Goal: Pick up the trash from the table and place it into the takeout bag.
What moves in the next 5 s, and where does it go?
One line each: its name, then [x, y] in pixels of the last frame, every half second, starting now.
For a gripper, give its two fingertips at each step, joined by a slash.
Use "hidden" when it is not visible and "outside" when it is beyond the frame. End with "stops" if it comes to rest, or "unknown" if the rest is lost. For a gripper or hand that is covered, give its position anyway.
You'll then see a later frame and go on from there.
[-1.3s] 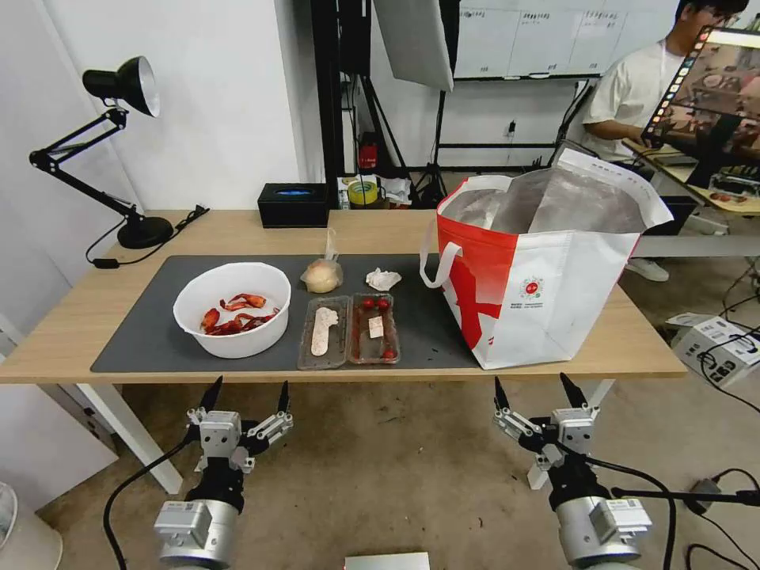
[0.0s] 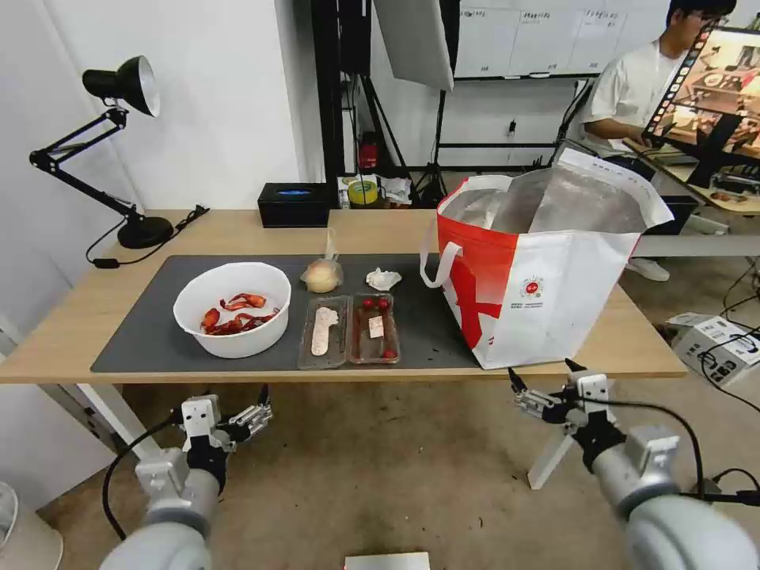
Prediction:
robot's left gripper: [209, 391]/[268, 384] [212, 400]/[266, 389] [220, 394]/[272, 381] [259, 384]/[288, 347] [298, 373]/[312, 329] [328, 378]/[345, 336] [333, 379]/[352, 339] [336, 375]/[355, 336] [341, 373]/[359, 333] [340, 367]/[355, 327] [338, 360]/[351, 320]
robot's right gripper: [566, 366]/[508, 374] [560, 353]/[507, 364] [554, 354]/[501, 364] [545, 355]/[492, 365] [542, 357]/[490, 366] [546, 360]/[494, 369] [546, 364]/[494, 372] [547, 366]/[495, 374] [548, 370]/[496, 378] [548, 375]/[496, 383] [549, 379]/[496, 387]

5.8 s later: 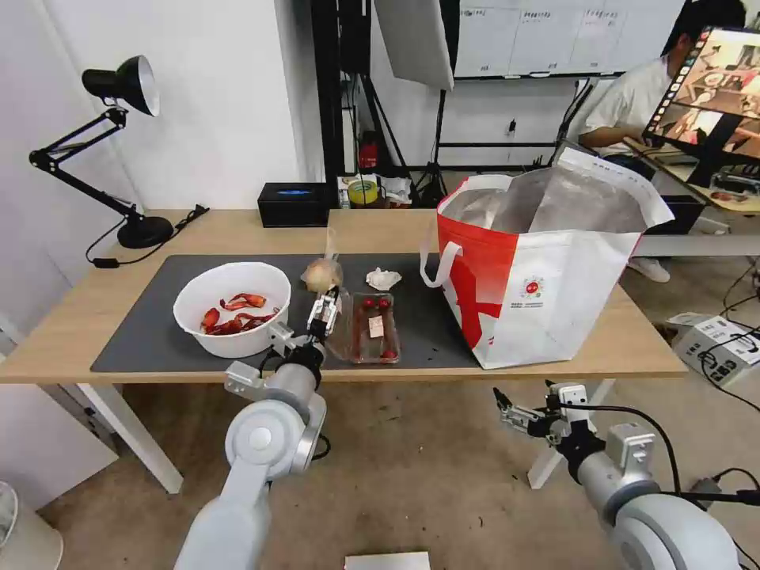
robot's left gripper: [329, 327]/[338, 286] [356, 316]/[368, 277] [377, 323]/[400, 290] [343, 300]/[384, 303] [359, 311]/[375, 321] [370, 332]/[370, 332] [368, 336]/[368, 336] [368, 334]/[368, 334] [366, 334]/[366, 334] [363, 335]/[364, 335] [351, 335]/[352, 335]
robot's right gripper: [549, 385]/[496, 392] [553, 382]/[499, 389] [560, 387]/[506, 393] [522, 357]/[474, 362] [502, 320]/[464, 320] [476, 323]/[445, 315] [444, 321]/[416, 308] [425, 320]/[394, 304] [406, 322]/[373, 306] [390, 329]/[357, 313] [375, 326]/[341, 310]

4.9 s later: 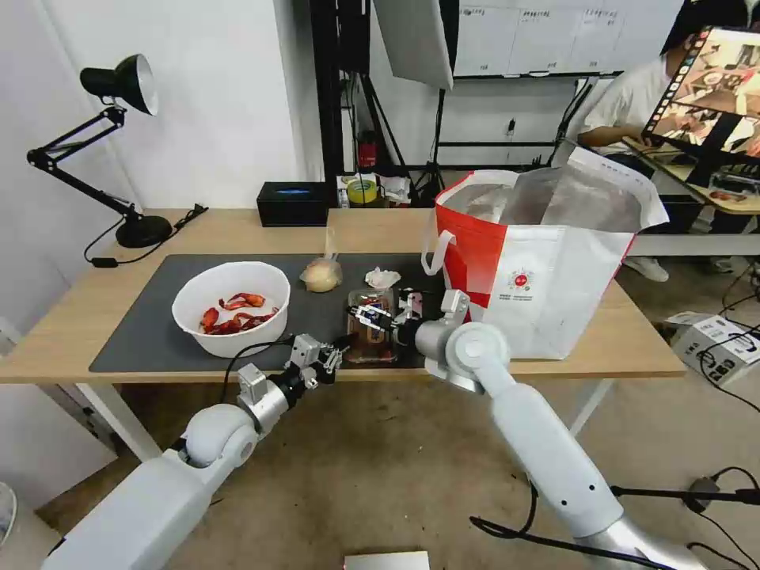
clear plastic clamshell container: [372, 325] [359, 324] [358, 324] [356, 325] [352, 327] [349, 329] [353, 320] [366, 268] [387, 186] [496, 133] [530, 170]
robot's left gripper: [355, 335]/[355, 335] [349, 336]/[349, 336] [343, 337]/[343, 337] [344, 336]/[344, 337] [343, 335]/[344, 336] [339, 334]/[339, 334] [320, 336]/[320, 336] [294, 342]/[314, 353] [268, 353]/[310, 375] [265, 357]/[308, 380] [273, 359]/[315, 382]
robot's right gripper: [379, 326]/[345, 311] [369, 325]/[335, 309] [366, 325]/[332, 311] [365, 327]/[335, 316] [355, 326]/[344, 322] [355, 328]/[355, 328] [358, 319]/[358, 319] [361, 282]/[361, 282] [389, 182]/[389, 181] [512, 125]/[511, 125] [539, 163]/[539, 163]

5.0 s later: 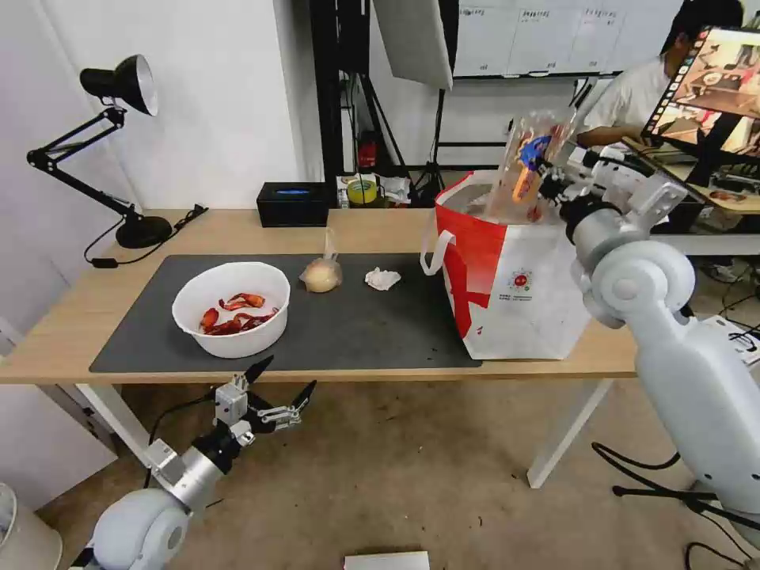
robot's left gripper: [273, 359]/[315, 382] [276, 359]/[318, 383] [277, 356]/[319, 380] [275, 354]/[317, 377] [279, 353]/[321, 377] [280, 350]/[323, 375] [258, 355]/[303, 377] [226, 366]/[275, 382] [219, 374]/[267, 388] [219, 371]/[268, 385] [215, 368]/[265, 382]
robot's right gripper: [539, 163]/[539, 163] [539, 183]/[522, 176] [556, 185]/[516, 168] [551, 153]/[506, 138] [549, 157]/[494, 161] [522, 232]/[465, 253] [515, 298]/[461, 318] [507, 357]/[456, 372] [492, 371]/[444, 385] [448, 342]/[400, 362] [394, 308]/[349, 326]

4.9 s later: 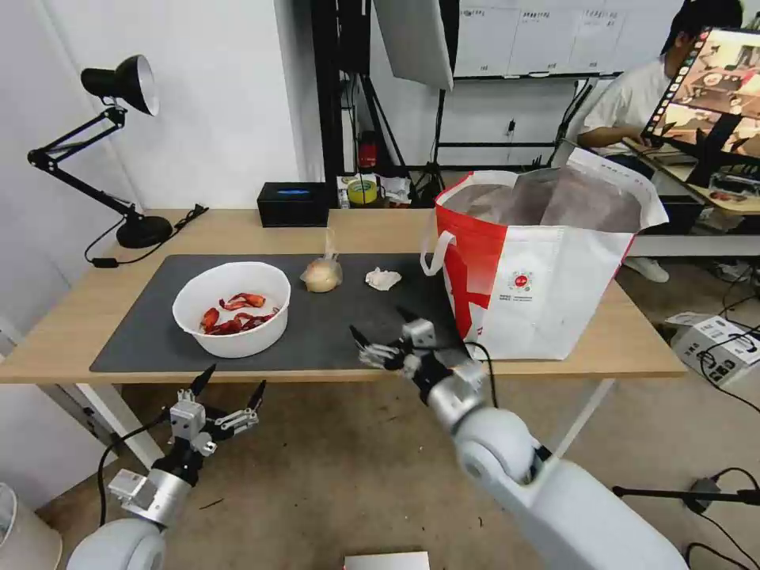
crumpled white tissue: [382, 279] [382, 279] hidden hidden hidden hidden hidden hidden hidden [382, 265] [381, 261]
robot's left gripper: [215, 368]/[265, 382] [215, 363]/[265, 377] [219, 364]/[268, 377] [219, 362]/[268, 375] [219, 360]/[269, 374] [223, 363]/[273, 378] [225, 363]/[274, 379] stops
robot's right gripper: [398, 311]/[353, 329] [386, 274]/[340, 279] [396, 264]/[354, 265] [400, 267]/[359, 268] [399, 270]/[359, 271] [403, 274]/[363, 275] [402, 277]/[363, 277] [392, 282]/[371, 282] [384, 278]/[384, 278] [384, 263]/[384, 263] [378, 265]/[378, 265]

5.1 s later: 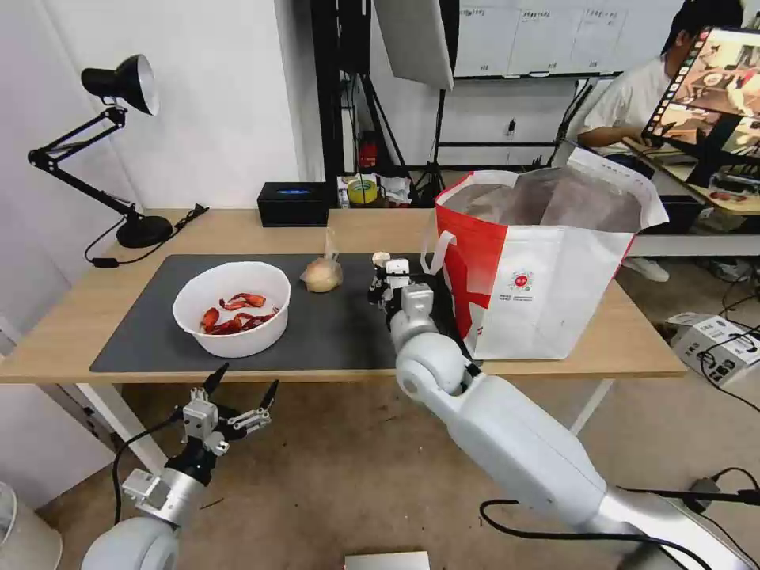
crumpled white tissue: [381, 260] [393, 226] [452, 177] hidden hidden hidden hidden hidden hidden hidden hidden
robot's right gripper: [378, 265]/[378, 265] [393, 225]/[393, 225] [451, 177]/[451, 177] [522, 177]/[519, 177] [532, 184]/[499, 184] [540, 177]/[482, 179] [490, 234]/[435, 248] [508, 323]/[452, 338] [509, 365]/[455, 374] [507, 370]/[454, 378] [467, 342]/[417, 357]

